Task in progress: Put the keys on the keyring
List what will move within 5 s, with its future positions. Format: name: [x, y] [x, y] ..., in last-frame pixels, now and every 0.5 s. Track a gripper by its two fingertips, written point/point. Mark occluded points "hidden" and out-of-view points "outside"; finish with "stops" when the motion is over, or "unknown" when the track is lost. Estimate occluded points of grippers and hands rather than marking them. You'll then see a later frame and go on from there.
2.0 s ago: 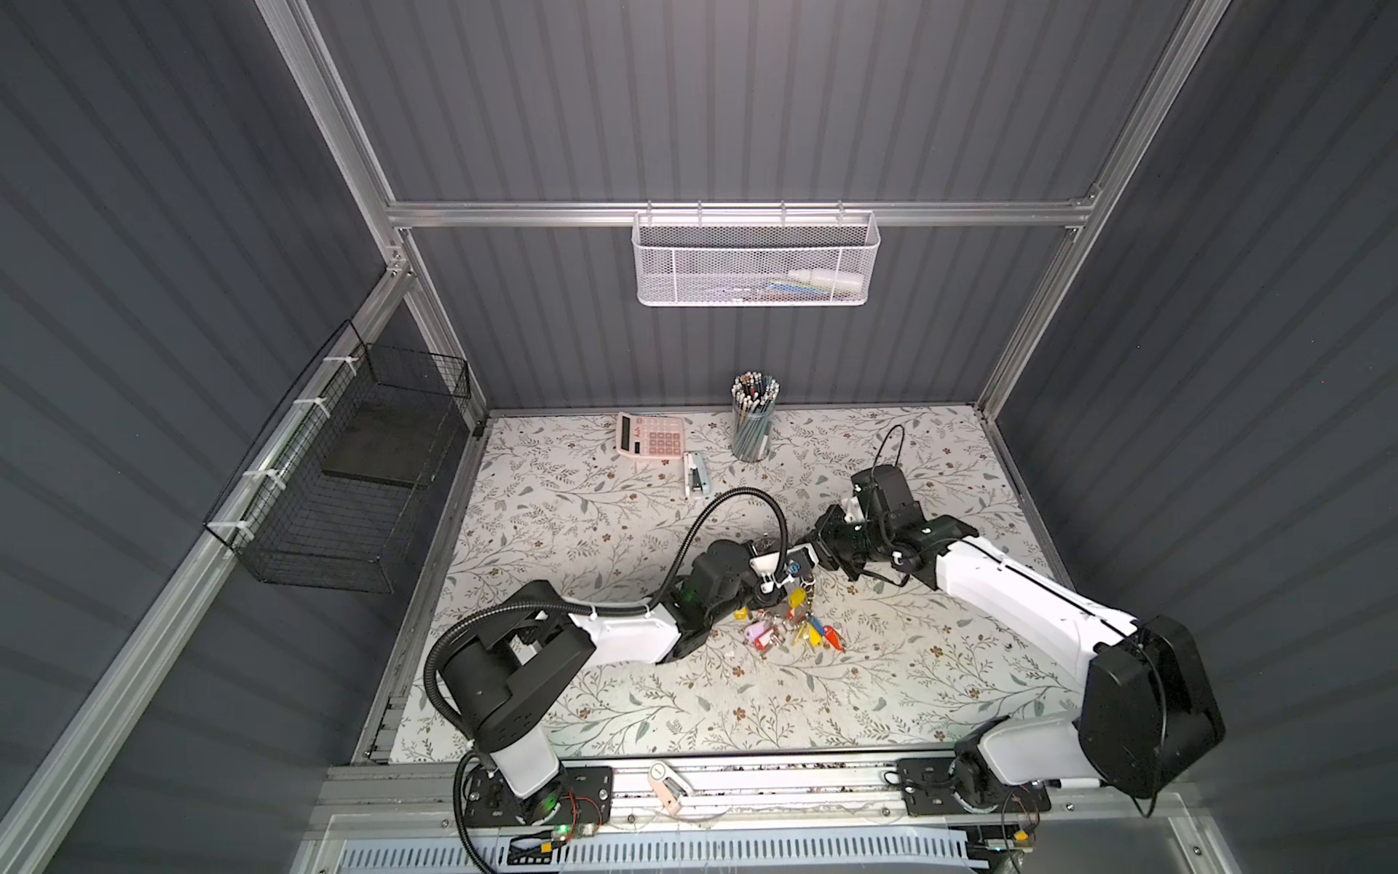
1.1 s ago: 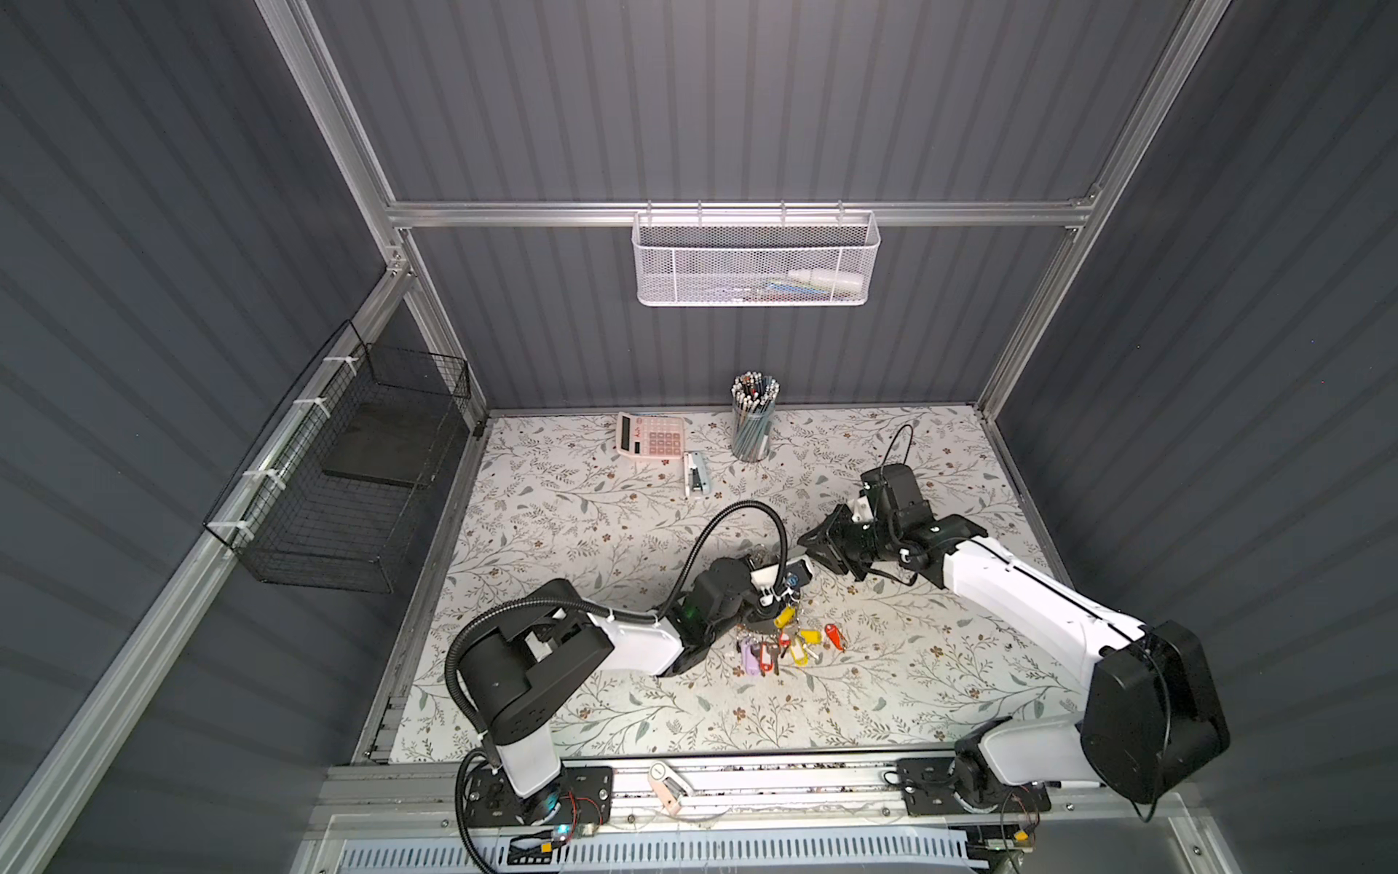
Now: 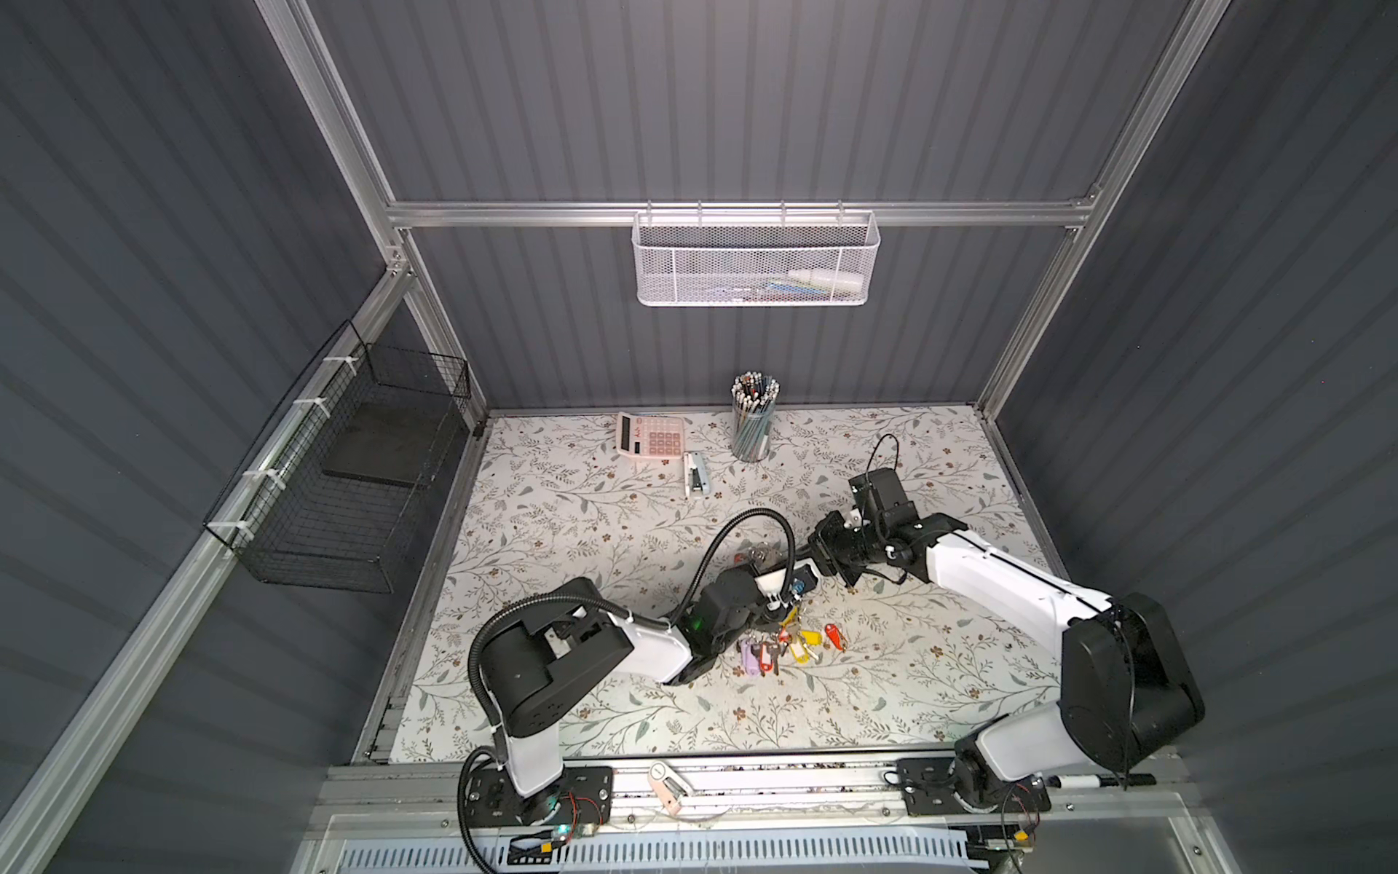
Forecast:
metal keyring with coloured key tags: [780, 627] [780, 627] [780, 627] [784, 600] [769, 562] [759, 563] [763, 571] stops
robot's left gripper: [790, 562]/[790, 563] [788, 562]/[788, 563] [788, 563]/[788, 564] [778, 543]/[796, 573] [727, 518]/[753, 542] [707, 492]/[722, 507] [757, 522]/[760, 540] [761, 528]/[762, 545] [766, 526]/[766, 537] [767, 534]/[767, 535] [766, 538]/[766, 538]
robot's right gripper: [795, 553]/[798, 558] [793, 554]/[795, 558] [792, 556]/[793, 558] [791, 539]/[792, 540] [777, 516]/[778, 516] [777, 520]/[778, 520] [772, 528]/[773, 528] stops

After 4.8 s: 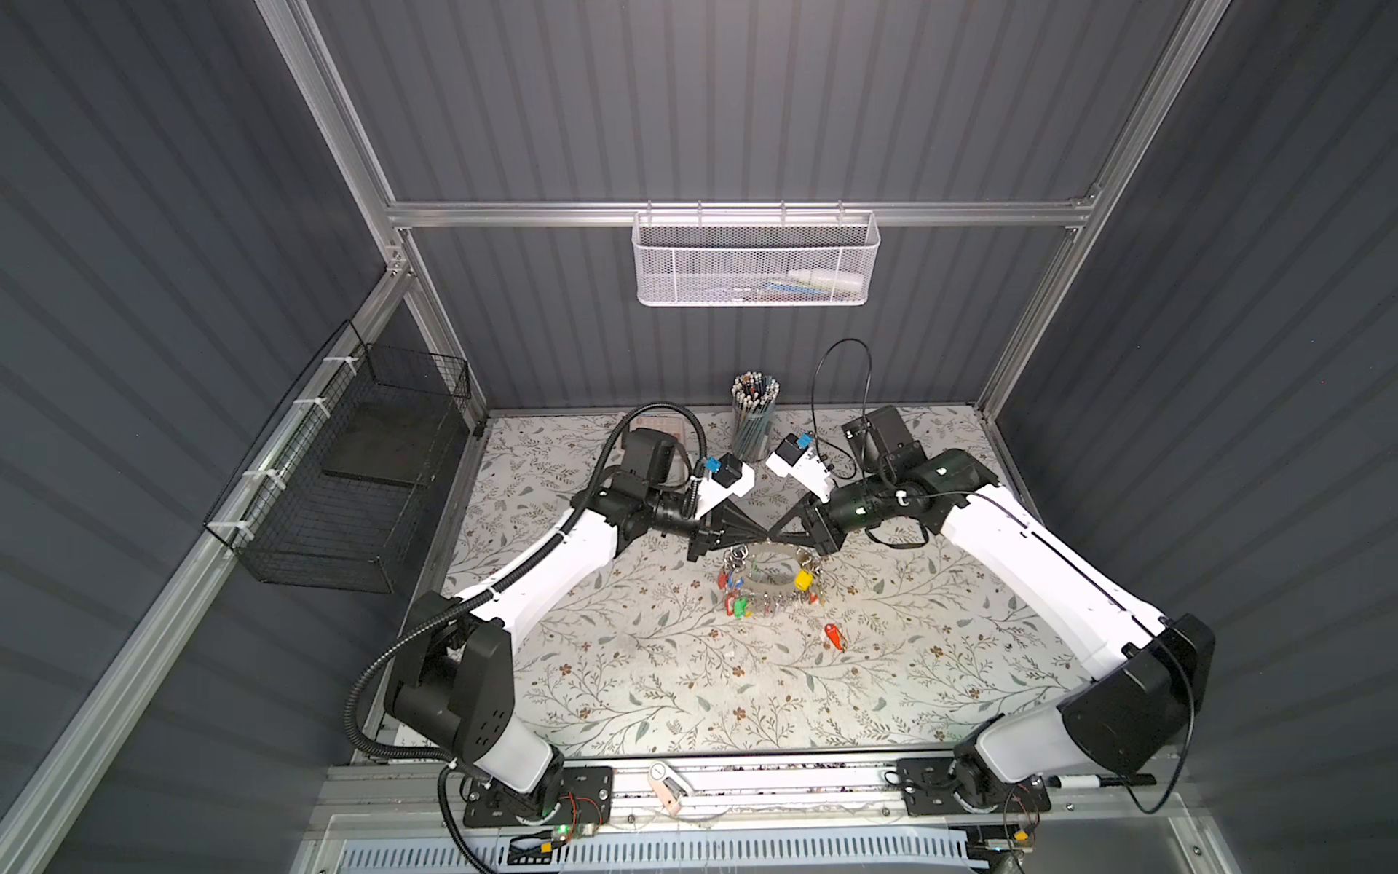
robot's left gripper: [766, 536]/[766, 537] [767, 538]/[767, 539] [773, 544]/[773, 545] [774, 548]/[774, 549] [767, 535]/[767, 536] [775, 524]/[775, 524] [778, 521]/[778, 521] [774, 527]/[777, 533] [766, 517]/[778, 543] [778, 507]/[782, 532] [778, 511]/[780, 528]
robot's right gripper: [770, 537]/[771, 536] [771, 538]/[771, 537] [772, 542]/[773, 541] [784, 519]/[792, 510] [793, 533]/[800, 527] [782, 527]/[786, 523] [782, 521]/[782, 521] [786, 528]/[787, 528] stops

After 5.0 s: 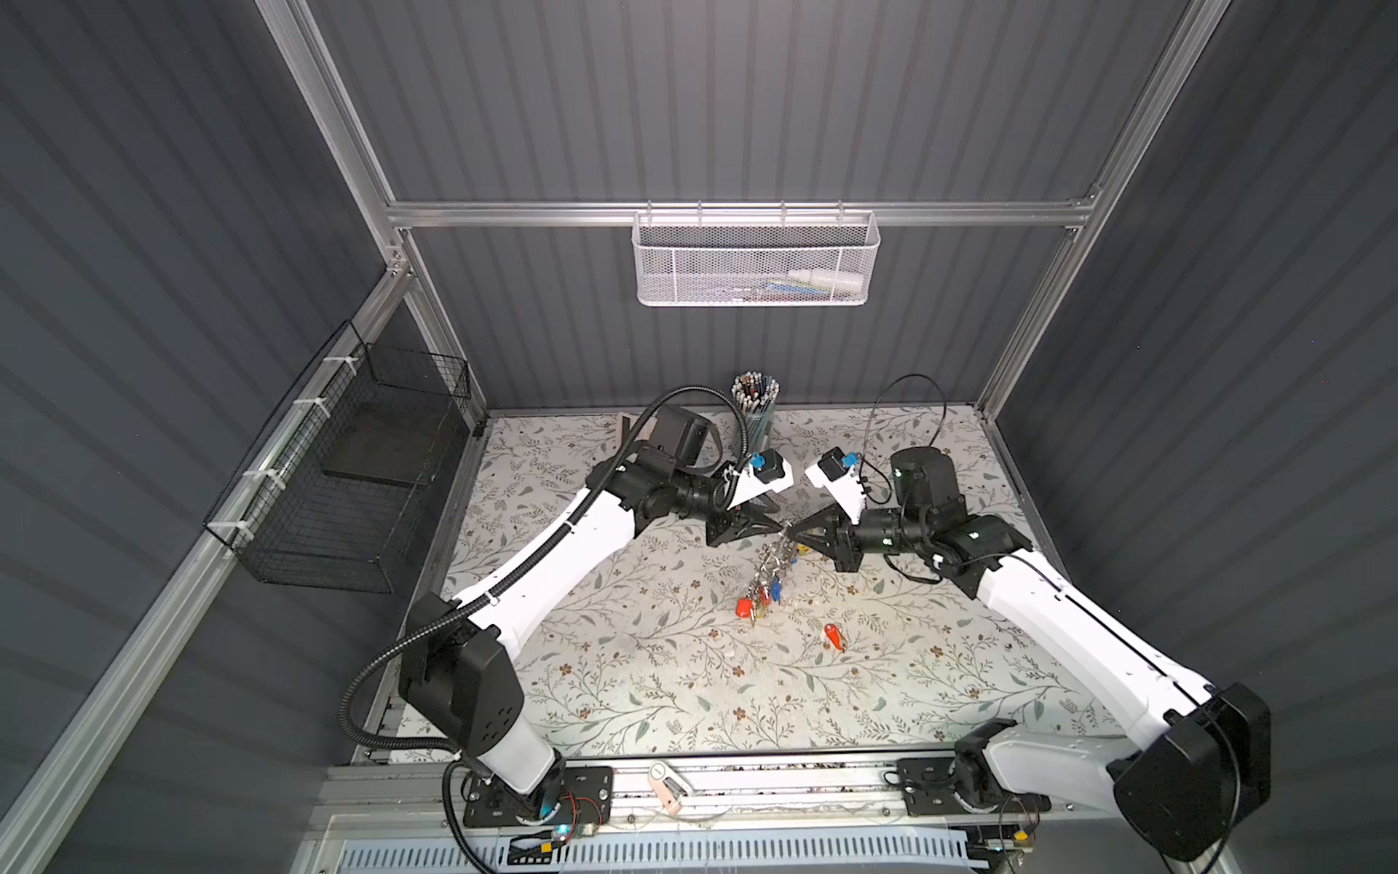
robot's left gripper: [778, 511]/[780, 528] [781, 519]/[782, 528] [782, 526]/[782, 527] [774, 539]/[774, 539] [771, 532]/[771, 533] [772, 520]/[773, 521] [774, 521]/[774, 522] [776, 523]/[777, 523] [777, 521]/[778, 521] [771, 511]/[780, 529] [721, 499]/[754, 532]
robot's right gripper: [789, 533]/[789, 532] [788, 535]/[788, 534] [788, 535]/[789, 534] [807, 519]/[815, 507] [795, 528]/[800, 519] [789, 528]/[792, 523] [787, 523]/[790, 518] [783, 527]/[784, 522] stops

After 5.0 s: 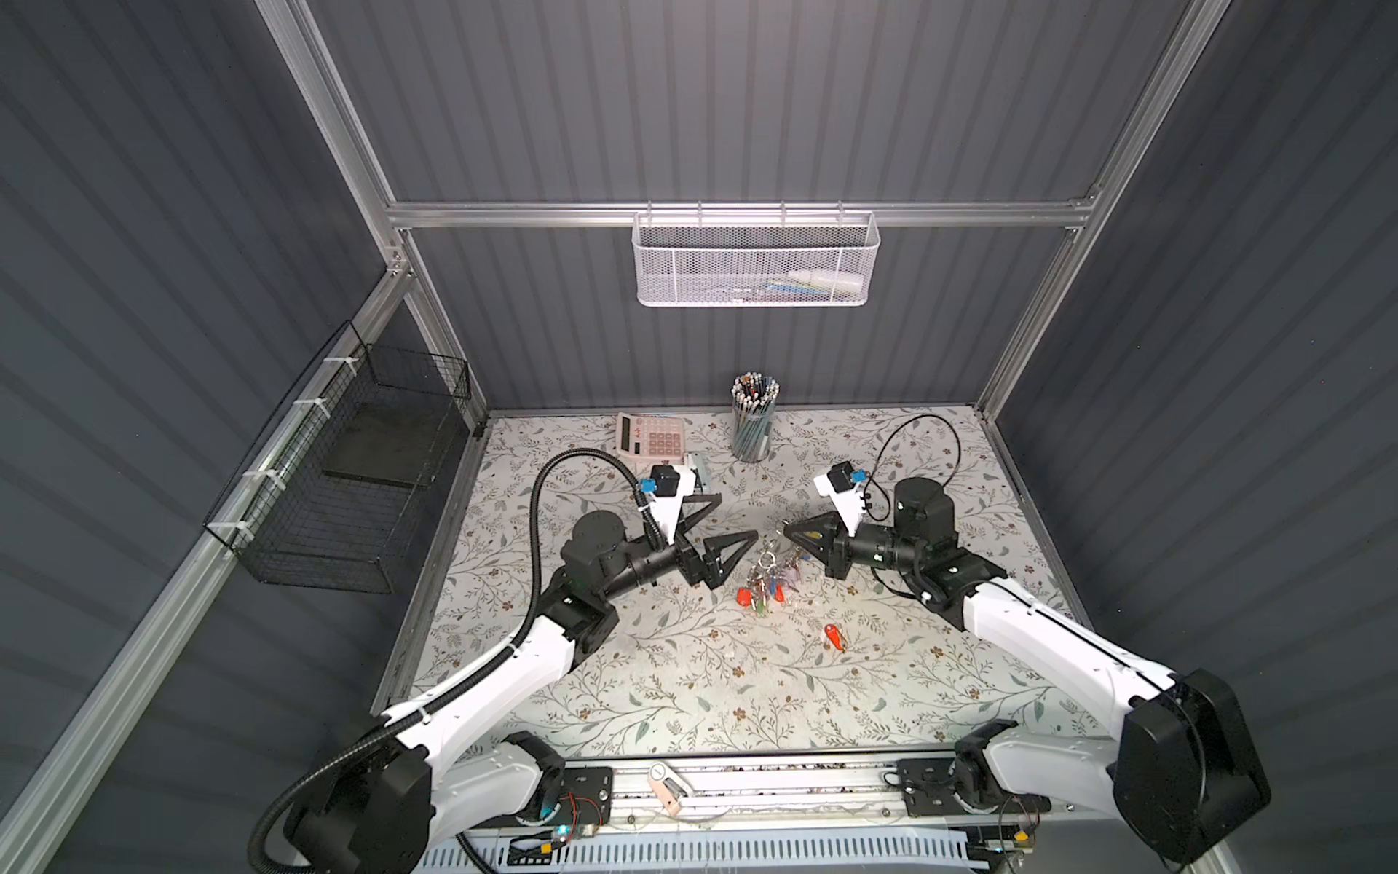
metal keyring with coloured key tags: [767, 570] [762, 570] [762, 580] [762, 586] [762, 586] [787, 566] [826, 546] [838, 546] stops
robot's left gripper: [721, 499]/[754, 532] [695, 517]/[735, 540] [703, 528]/[736, 546] [696, 540]/[729, 558] [692, 541]/[726, 559] [705, 562]/[727, 572] [800, 626]/[816, 637] [840, 638]/[855, 648] stops
robot's right gripper: [785, 530]/[786, 529] [778, 535]/[778, 534] [769, 550]/[770, 549] [769, 553]/[769, 552] [770, 553]/[770, 552] [792, 518]/[794, 517] [847, 502]/[848, 502] [880, 512]/[881, 512] stops

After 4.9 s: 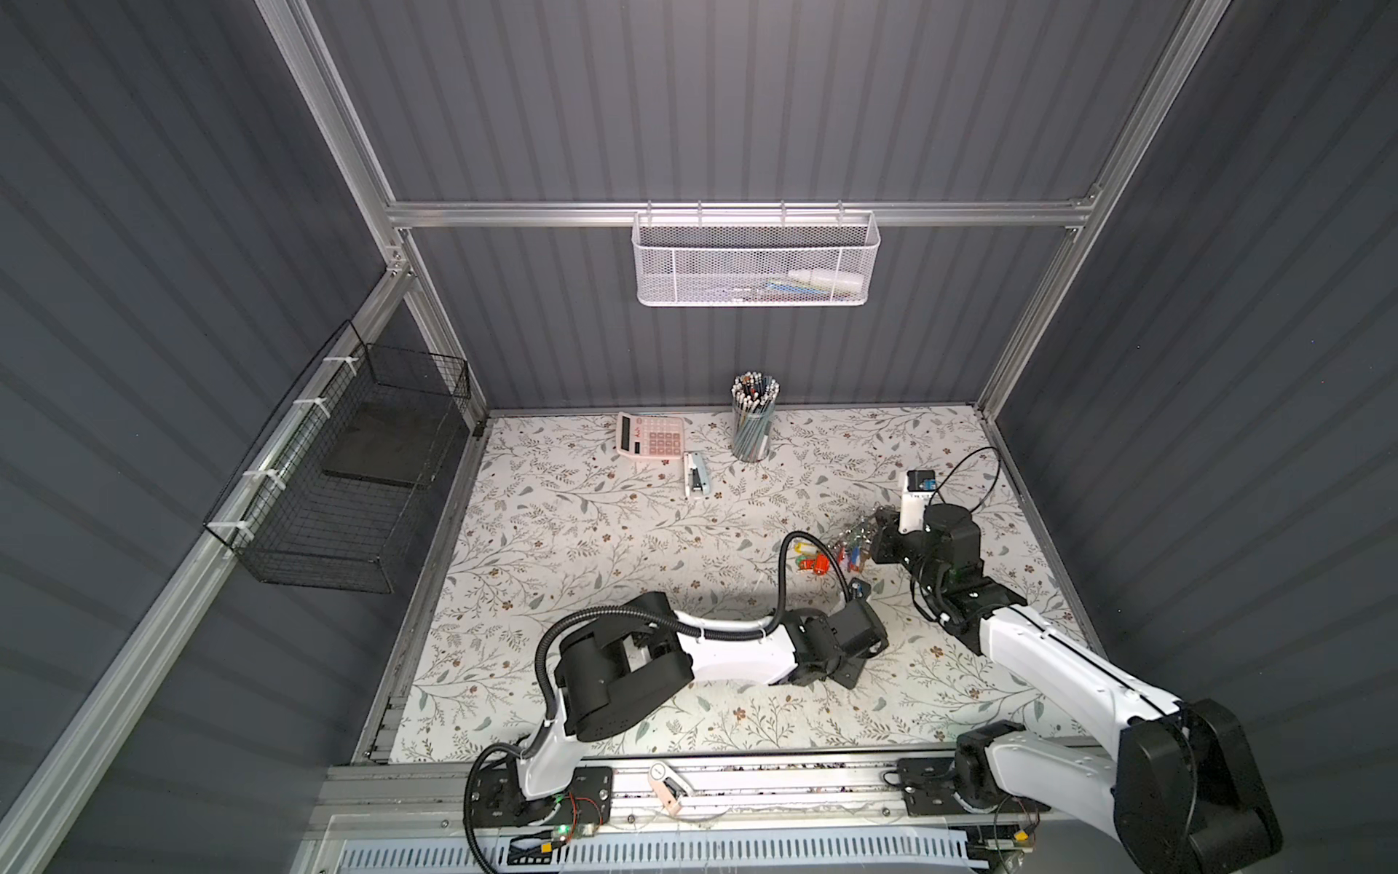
metal keyring with coloured key tags: [839, 546] [839, 546] [834, 549] [825, 554] [784, 587] [774, 592] stops
robot's left gripper: [842, 648]/[851, 653] [844, 649]/[849, 652] [837, 648]/[838, 648] [767, 607]/[768, 607] [746, 581]/[747, 581] [739, 574]/[740, 575] [762, 576]/[763, 577] [767, 567]/[768, 568] stops
robot's right gripper: [879, 512]/[881, 512] [879, 512]/[880, 512] [877, 512]/[879, 512] [854, 521]/[855, 520] [794, 560]/[794, 559] [781, 568]/[782, 567] stops

